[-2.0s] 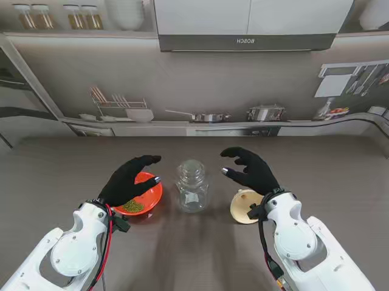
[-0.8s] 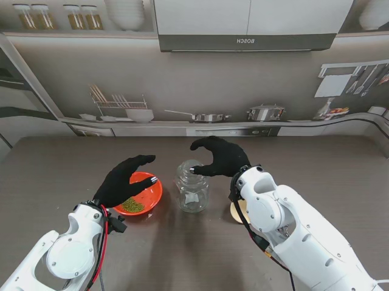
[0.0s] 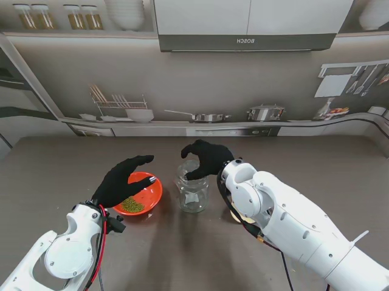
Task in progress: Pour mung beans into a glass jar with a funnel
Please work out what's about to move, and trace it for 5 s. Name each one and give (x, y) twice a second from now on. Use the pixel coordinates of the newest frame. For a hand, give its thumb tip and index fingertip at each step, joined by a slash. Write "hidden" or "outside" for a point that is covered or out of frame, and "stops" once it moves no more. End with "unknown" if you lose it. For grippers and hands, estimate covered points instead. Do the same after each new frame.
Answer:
clear glass lid: (191, 171) (190, 171) (191, 171) (191, 171) (194, 168) (202, 160) (225, 157) (272, 171) (294, 192) (295, 204) (296, 206)
left black-gloved robot hand: (154, 178)/(153, 157) (154, 179)/(154, 158) (155, 179)/(154, 159) (155, 179)/(154, 160) (155, 180)/(155, 160) (155, 180)/(155, 160) (157, 180)/(156, 161) (160, 181)/(160, 162) (162, 182)/(162, 164) stops
right black-gloved robot hand: (185, 177)/(182, 156) (184, 181)/(182, 161) (181, 181)/(184, 160) (182, 181)/(187, 159) (185, 177)/(192, 155) (193, 168)/(201, 146) (214, 164)/(224, 142) (261, 177)/(272, 157) (284, 197)/(296, 178) (288, 209)/(300, 190) (291, 211)/(297, 192)

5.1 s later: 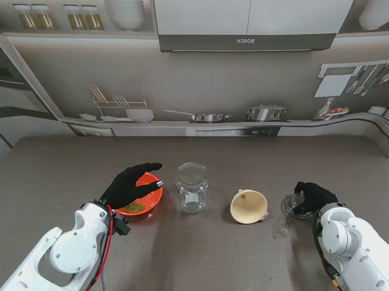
cream plastic funnel: (249, 206) (249, 206) (249, 206) (249, 206) (249, 206) (249, 206) (249, 206) (246, 206) (236, 188) (220, 162) (199, 159)
left black-gloved robot hand: (162, 183)/(162, 165) (162, 184)/(161, 166) (162, 184)/(161, 167) (160, 184)/(160, 166) (158, 183)/(157, 166) (156, 182)/(155, 165) (156, 183)/(155, 166) (156, 183)/(155, 166) (155, 183)/(155, 166) (154, 182)/(153, 166) (150, 181)/(149, 164)
right black-gloved robot hand: (292, 212)/(296, 192) (292, 212)/(294, 189) (293, 212)/(292, 187) (283, 201)/(283, 175) (264, 200)/(262, 174) (247, 200)/(244, 174) (243, 201)/(240, 181) (242, 196)/(240, 185) (237, 179)/(236, 167) (225, 156)/(226, 141) (205, 153)/(206, 136)

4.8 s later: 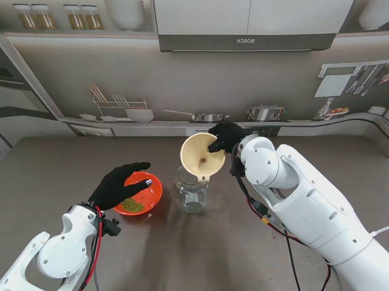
cream plastic funnel: (202, 156) (194, 165) (190, 168) stops
left black-gloved robot hand: (151, 181)/(150, 164) (148, 180)/(147, 162) (148, 180)/(147, 162) (148, 180)/(146, 163) (148, 181)/(147, 163) (150, 181)/(148, 163) (152, 181)/(151, 164) (154, 181)/(153, 164) (151, 178)/(150, 162) (139, 172)/(137, 158) (139, 176)/(140, 159)
right black-gloved robot hand: (208, 149)/(209, 133) (200, 159)/(200, 143) (196, 164)/(196, 147) (194, 161)/(196, 146) (194, 161)/(196, 147) (197, 154)/(201, 138) (200, 164)/(203, 145) (203, 174)/(205, 152) (205, 175)/(206, 153) (204, 176)/(205, 155) (205, 177)/(206, 157)

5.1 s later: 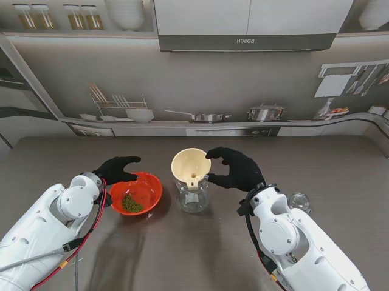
green mung beans: (131, 204) (131, 204) (131, 204) (131, 204) (131, 204) (131, 204) (133, 206) (134, 208) (135, 209) (137, 209) (140, 208)
left black-gloved robot hand: (139, 177)/(140, 159) (137, 180)/(142, 164) (137, 181)/(143, 167) (139, 183)/(145, 171) (139, 184)/(146, 172) (139, 185)/(146, 173) (139, 187)/(143, 175) (138, 187)/(141, 176) (137, 188)/(139, 176) (137, 187)/(137, 175) (137, 186)/(136, 174)

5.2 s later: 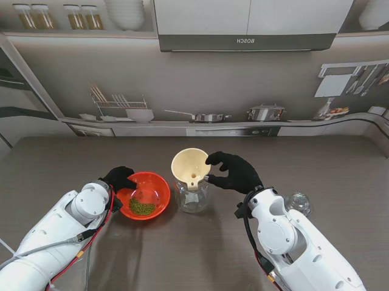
red plastic bowl: (143, 196) (144, 194) (145, 189) (144, 180) (143, 165) (146, 149) (157, 140) (165, 137) (172, 133) (179, 132) (184, 132)
green mung beans: (141, 207) (142, 204) (143, 198) (143, 190) (142, 177) (146, 162) (155, 154) (163, 152) (171, 149) (177, 148) (182, 149)
left black-gloved robot hand: (137, 186)/(135, 174) (137, 182)/(134, 171) (137, 176)/(132, 165) (135, 166)/(130, 156) (134, 151)/(129, 140) (136, 134)/(132, 122) (148, 124)/(144, 113) (157, 121)/(153, 109) (164, 116)/(161, 105) (171, 114)/(169, 103) (176, 113)/(175, 103)
right black-gloved robot hand: (205, 178)/(206, 162) (206, 177)/(207, 162) (207, 175)/(208, 160) (208, 173)/(210, 157) (205, 174)/(208, 157) (202, 176)/(204, 157) (201, 176)/(203, 156) stops

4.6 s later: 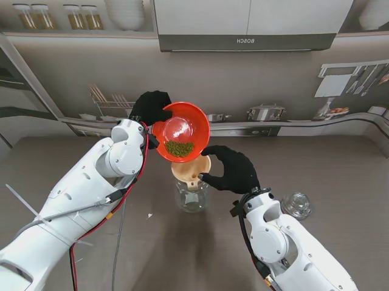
red plastic bowl: (181, 132) (185, 132) (186, 136) (187, 139) (189, 140) (189, 140) (190, 140) (189, 138) (184, 136) (175, 135) (159, 137)
green mung beans: (179, 149) (183, 149) (185, 153) (186, 157) (189, 164) (192, 188) (193, 202) stops
left black-gloved robot hand: (173, 114)/(171, 103) (177, 113)/(176, 103) (179, 116)/(179, 107) (181, 119)/(181, 110) (183, 120)/(184, 111) (184, 120)/(185, 111) (186, 120)/(187, 110) (183, 117)/(184, 108) (176, 116)/(176, 106) (165, 117)/(162, 107) (146, 122)/(140, 111)

